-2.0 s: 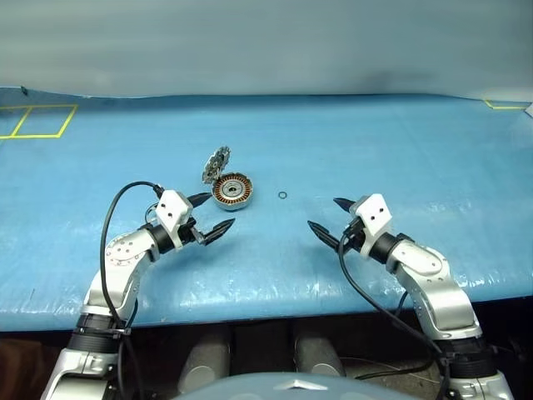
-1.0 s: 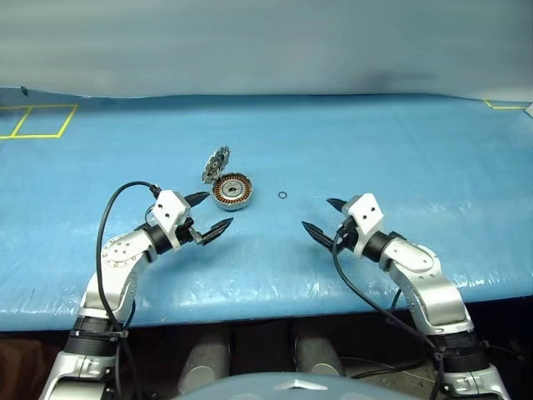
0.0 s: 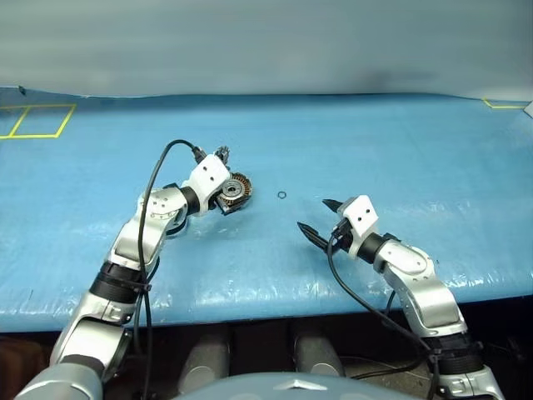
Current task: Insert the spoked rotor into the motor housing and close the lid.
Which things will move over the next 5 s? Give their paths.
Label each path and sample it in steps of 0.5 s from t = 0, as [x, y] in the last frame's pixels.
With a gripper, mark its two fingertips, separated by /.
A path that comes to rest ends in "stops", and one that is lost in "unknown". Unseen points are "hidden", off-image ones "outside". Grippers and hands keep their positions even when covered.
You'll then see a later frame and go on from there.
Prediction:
motor housing with copper coils: [232, 192] [232, 192] [232, 192] [232, 192] [232, 192] [232, 192] [232, 192] [232, 192] [250, 211] [248, 220] [248, 224]
round circuit board lid: [217, 165] [217, 165] [217, 165] [217, 165] [217, 165] [222, 164] [222, 164] [222, 164] [242, 181] [246, 187] [245, 193]
left gripper: [231, 175]/[252, 197] [235, 173]/[247, 204] [234, 171]/[239, 207] [231, 175]/[230, 212] [227, 177]/[227, 219] [230, 178]/[230, 217] [231, 180]/[230, 212] [231, 180]/[230, 212] [251, 198]/[245, 232] [252, 206]/[239, 238] [252, 210]/[236, 242]
right gripper: [322, 200]/[297, 222] [316, 200]/[293, 223] [313, 201]/[290, 225] [311, 200]/[290, 226] [313, 198]/[290, 225] [314, 198]/[291, 224] [315, 198]/[291, 223] [316, 199]/[293, 224] [325, 199]/[300, 223] [329, 198]/[302, 222] [329, 198]/[302, 220]

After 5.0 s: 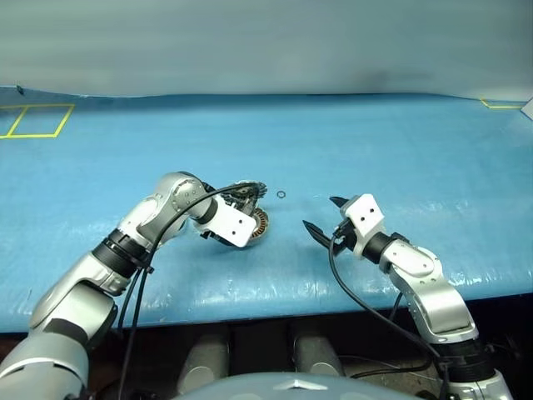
small dark washer ring: [282, 195] [282, 195] [280, 194] [280, 194] [280, 194] [280, 194] [278, 194] [275, 194] [272, 194] [272, 193] [288, 202]
spoked rotor: hidden [166, 217] [166, 217] [163, 218] [163, 218] [163, 218] [161, 219] [157, 220] stops
left gripper: [252, 210]/[236, 242] [253, 210]/[244, 256] [246, 227]/[233, 265] [257, 218]/[257, 259] [242, 222]/[249, 260] [229, 215]/[244, 247] [222, 206]/[239, 238] [220, 206]/[238, 236] stops
right gripper: [329, 198]/[302, 220] [328, 197]/[301, 219] [328, 198]/[301, 220] [329, 198]/[302, 217] [326, 188]/[300, 207] [306, 182]/[281, 198] [294, 182]/[272, 198] [286, 188]/[270, 198] [280, 188]/[265, 198] [274, 190]/[267, 194] [291, 200]/[284, 205]

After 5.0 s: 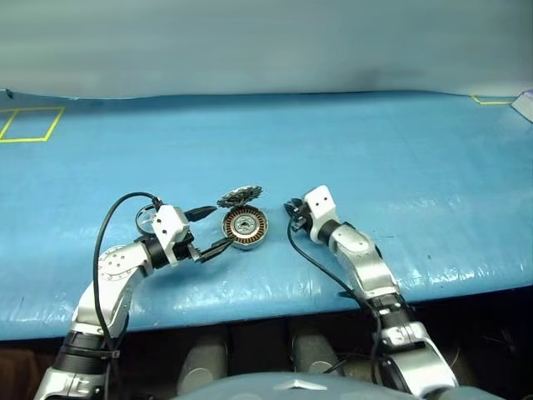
small dark washer ring: [288, 202] [275, 212] [249, 220] [241, 222] stops
left gripper: [217, 208]/[235, 238] [216, 211]/[233, 241] [213, 216]/[230, 247] stops
right gripper: [291, 200]/[284, 205] [279, 208]/[272, 215] [253, 214]/[247, 223] [243, 218]/[239, 223] stops

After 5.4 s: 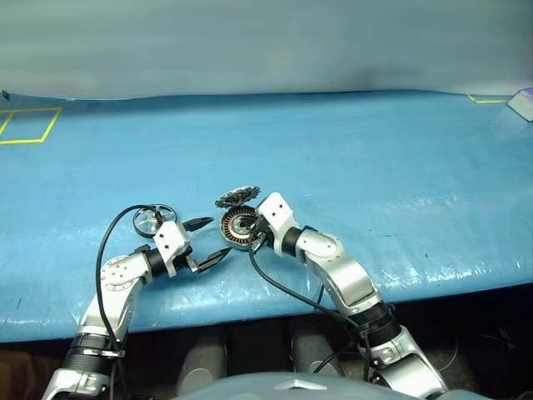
left gripper: [214, 218]/[232, 248] [214, 219]/[232, 248] [215, 220]/[232, 249] [216, 220]/[233, 249] [216, 220]/[233, 249] [214, 218]/[232, 247] [204, 211]/[224, 237] [174, 207]/[199, 227] [149, 206]/[174, 225] [140, 209]/[157, 228] [141, 213]/[154, 235]
right gripper: [244, 218]/[241, 223] [243, 218]/[240, 224] [244, 221]/[241, 226] [246, 220]/[243, 225] [247, 220]/[244, 225] [248, 219]/[245, 223] [244, 224]/[241, 228] [242, 232]/[240, 235] [240, 235]/[238, 239] [237, 236]/[235, 240] [237, 238]/[234, 242]

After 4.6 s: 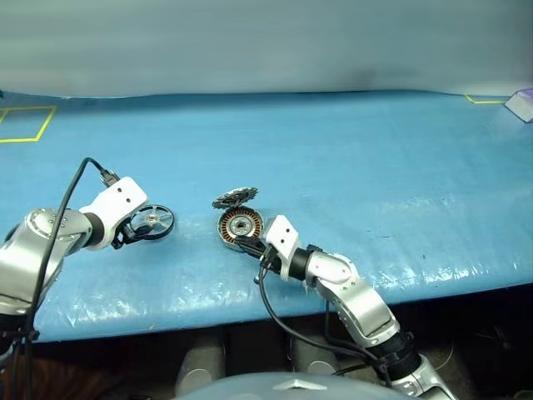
spoked rotor: [152, 222] [150, 224] [147, 225] [147, 227] [147, 229] [177, 242] [205, 238] [226, 234] [234, 229] [242, 224] [245, 221]
left gripper: [138, 210]/[153, 228] [141, 214]/[153, 235] [140, 214]/[150, 236] [144, 217]/[153, 235] [146, 220]/[155, 236] [172, 233]/[178, 250] [201, 229]/[204, 246] [222, 226]/[224, 243] [229, 220]/[231, 237] [236, 214]/[238, 232] [242, 213]/[243, 231]
right gripper: [236, 237]/[234, 241] [237, 239]/[234, 242] [238, 239]/[235, 242] [239, 238]/[236, 242] [239, 238]/[236, 242] [253, 235]/[251, 238] [266, 224]/[264, 227] [269, 226]/[267, 229] [270, 231]/[269, 235] [272, 237]/[271, 240] [273, 236]/[271, 239]

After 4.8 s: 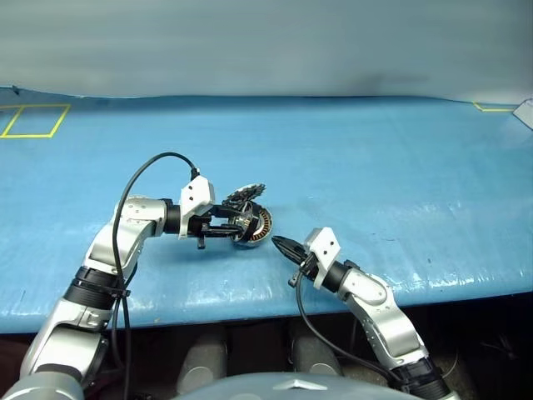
spoked rotor: [246, 222] [245, 221] [247, 209] [247, 210] [248, 212] [248, 213] [247, 214] stops
left gripper: [242, 213]/[243, 231] [242, 212]/[243, 230] [243, 201]/[246, 217] [243, 202]/[246, 219] [244, 203]/[246, 220] [244, 203]/[245, 221] [243, 203]/[243, 222] [241, 203]/[241, 222] [244, 202]/[242, 226] [242, 201]/[242, 227] [239, 200]/[242, 229]

